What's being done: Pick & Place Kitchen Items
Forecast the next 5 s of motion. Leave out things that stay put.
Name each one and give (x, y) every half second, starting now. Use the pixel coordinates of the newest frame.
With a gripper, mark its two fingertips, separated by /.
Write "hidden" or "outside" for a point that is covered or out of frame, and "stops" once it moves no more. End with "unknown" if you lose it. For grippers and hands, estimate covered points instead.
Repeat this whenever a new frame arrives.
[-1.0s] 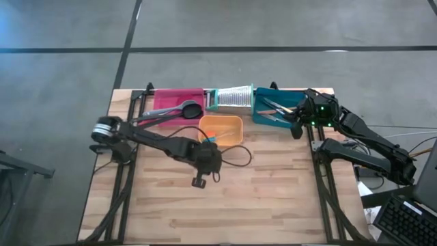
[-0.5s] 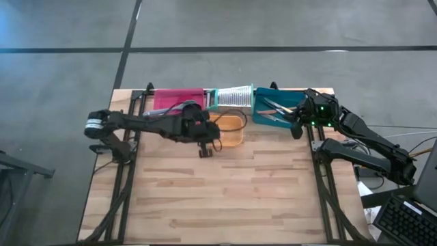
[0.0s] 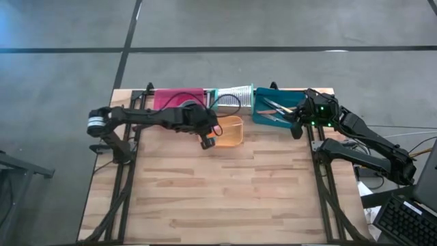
robot's left gripper: (211, 128)/(211, 128) (209, 132)/(209, 132) (208, 136)/(208, 136) (213, 130)/(214, 135) (221, 125)/(223, 132) (226, 141)/(226, 150) (198, 152)/(197, 159) (179, 147)/(178, 150) (178, 146)/(178, 148) (176, 144)/(176, 145) (177, 147)/(177, 149)
robot's right gripper: (282, 117)/(282, 117) (282, 117)/(282, 117) (282, 117)/(282, 117) (282, 117)/(282, 117) (281, 116)/(281, 116) (272, 123)/(272, 123) (271, 149)/(271, 149) (282, 141)/(282, 141) (274, 138)/(274, 138) (272, 134)/(272, 134) (273, 129)/(273, 129)

